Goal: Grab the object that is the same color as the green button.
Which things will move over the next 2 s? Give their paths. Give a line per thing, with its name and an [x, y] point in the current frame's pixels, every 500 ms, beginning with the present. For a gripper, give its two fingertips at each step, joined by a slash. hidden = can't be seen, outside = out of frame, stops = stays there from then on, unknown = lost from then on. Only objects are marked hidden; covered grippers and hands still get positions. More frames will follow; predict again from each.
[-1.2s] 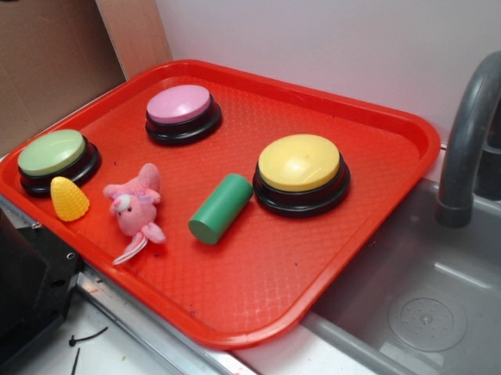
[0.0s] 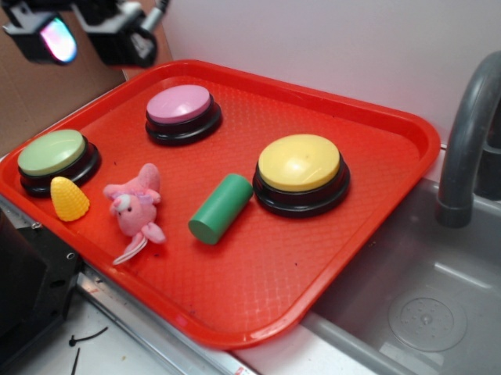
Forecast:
robot's right gripper: [81, 66]/[145, 65] [155, 126]/[219, 134] [191, 182]/[251, 193] [215, 210]/[271, 222] [221, 206]/[262, 216]

